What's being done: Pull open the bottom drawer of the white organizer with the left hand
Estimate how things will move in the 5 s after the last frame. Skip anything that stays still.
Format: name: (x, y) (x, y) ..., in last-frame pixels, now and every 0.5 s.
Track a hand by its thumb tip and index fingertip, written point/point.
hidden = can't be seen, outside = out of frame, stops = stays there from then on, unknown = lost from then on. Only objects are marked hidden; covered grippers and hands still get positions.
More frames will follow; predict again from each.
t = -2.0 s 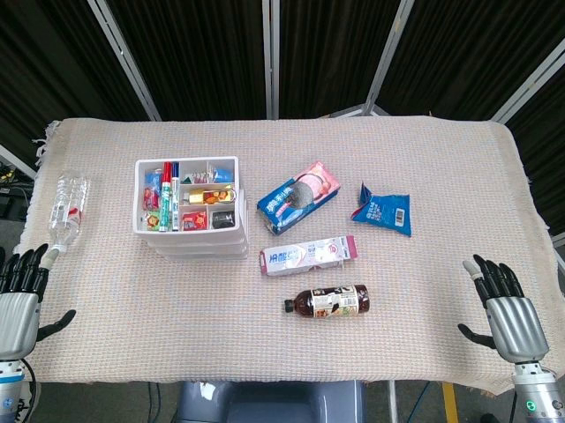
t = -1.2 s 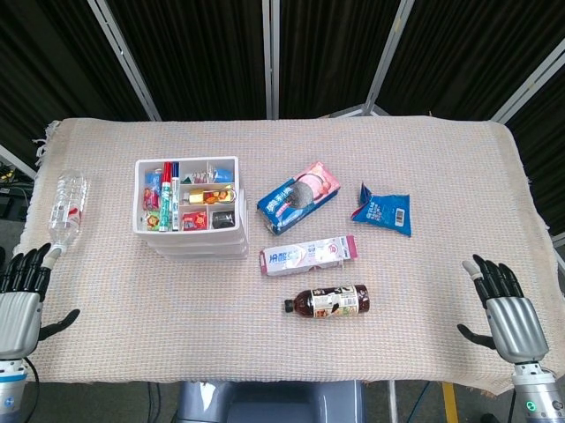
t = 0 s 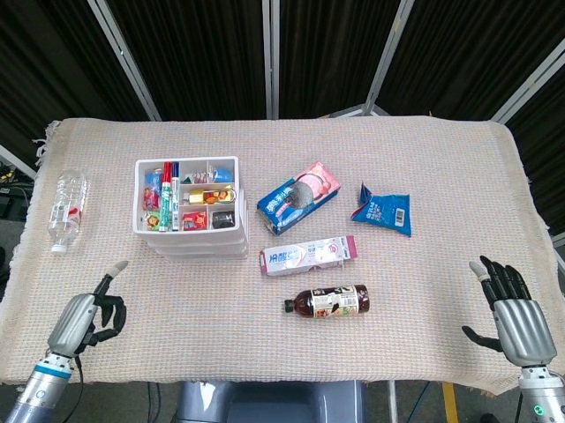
clear plastic drawer: (200, 227) (200, 227) (200, 227) (200, 227) (200, 227) (200, 227) (200, 227) (200, 229) (199, 237) stops
left robot hand: (117, 330)/(125, 263) (149, 325)/(160, 262) (172, 316)/(180, 260) (185, 309)/(191, 257) (192, 305)/(200, 253) (197, 300)/(206, 250) (203, 300)/(211, 251) (203, 304)/(213, 254) (197, 315)/(212, 265) (188, 327)/(209, 272) (169, 323)/(189, 271)

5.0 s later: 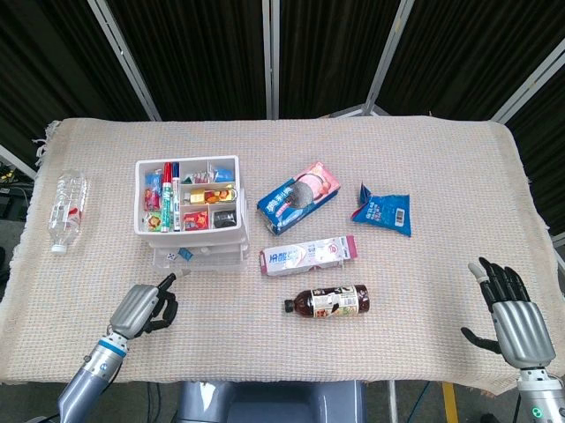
left robot hand: (168, 323)/(188, 271) (147, 310)/(162, 253) (155, 306)/(174, 256) (160, 310)/(180, 263) (160, 320)/(182, 276) (157, 327)/(182, 283) (159, 325)/(183, 287) (162, 300)/(172, 279) (172, 276)/(184, 266) (186, 271)/(198, 263) (194, 270)/(206, 263)

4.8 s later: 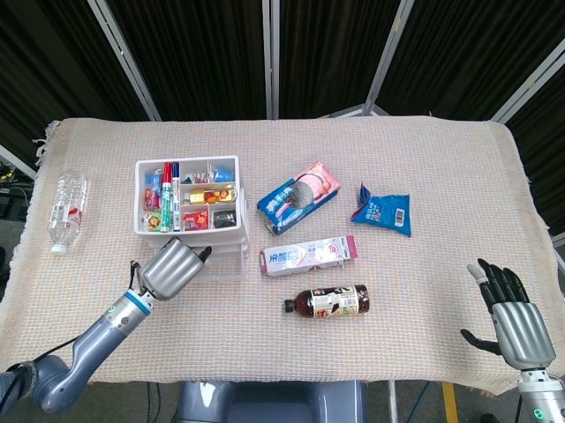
left robot hand: (192, 271)/(205, 263) (197, 269)/(208, 263) (201, 267)/(209, 261) (202, 265)/(209, 260) (203, 265)/(208, 261) (201, 265)/(207, 260) (189, 269)/(196, 265) (146, 275)/(153, 270) (119, 285)/(126, 281) (124, 292)/(130, 288) (128, 293)/(137, 286)

